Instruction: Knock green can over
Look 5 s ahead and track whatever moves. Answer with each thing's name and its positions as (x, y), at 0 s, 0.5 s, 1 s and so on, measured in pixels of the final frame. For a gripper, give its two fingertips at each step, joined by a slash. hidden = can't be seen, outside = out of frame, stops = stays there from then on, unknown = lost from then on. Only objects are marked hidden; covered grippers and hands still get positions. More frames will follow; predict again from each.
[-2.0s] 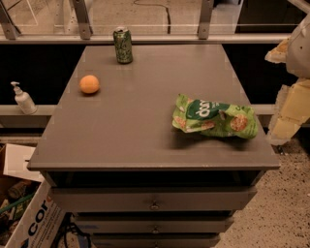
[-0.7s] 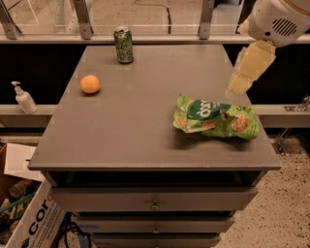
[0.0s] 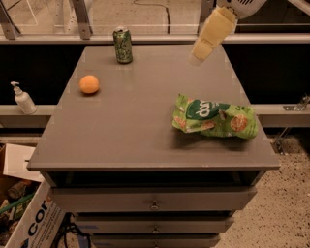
robot gripper: (195, 62)/(213, 10) (189, 58)/(208, 8) (170, 46)/(190, 5) (142, 36)/(164, 1) (132, 33)/(154, 0) (135, 46)/(153, 13) (137, 65)/(149, 37) (134, 63)/(147, 36) (129, 59)/(141, 33) (120, 54)/(132, 30) (114, 53)/(125, 31)

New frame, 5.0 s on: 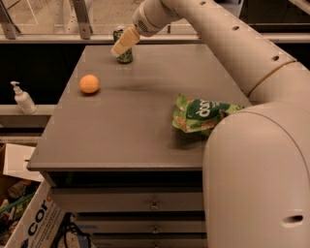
green can: (123, 46) (123, 46) (123, 46) (123, 46) (123, 46) (121, 46) (117, 46) (113, 44) (111, 39) (119, 36) (134, 40)
green chip bag: (214, 117) (214, 117) (214, 117) (214, 117) (214, 117) (212, 117) (207, 116) (203, 114) stops
robot gripper: (114, 53)/(125, 31) (118, 62)/(128, 40) (121, 66)/(128, 45) (118, 61)/(128, 41) (111, 60)/(122, 40) (108, 61)/(117, 43) (108, 58)/(114, 47) (107, 55)/(112, 46) (106, 51)/(111, 42) (115, 50)/(120, 41) (133, 56)/(137, 46)

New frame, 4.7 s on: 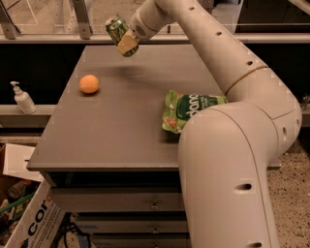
green can: (122, 36) (140, 43) (150, 48) (157, 51) (163, 52) (172, 58) (182, 67) (186, 73) stops
robot gripper: (120, 51)/(124, 41) (140, 58)/(143, 48) (153, 63)/(155, 52) (161, 66)/(162, 55) (167, 66)/(167, 55) (177, 71)/(176, 60) (187, 79)/(186, 69) (192, 85)/(190, 74) (192, 85)/(190, 74) (192, 85)/(190, 74) (191, 90)/(189, 70)

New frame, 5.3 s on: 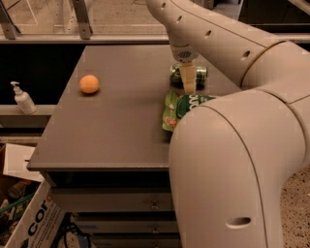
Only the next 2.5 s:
robot gripper: (190, 95)/(187, 66) (191, 95)/(187, 66) (194, 91)/(191, 61) (198, 87)/(194, 56) (206, 89)/(203, 58) (214, 91)/(211, 59)

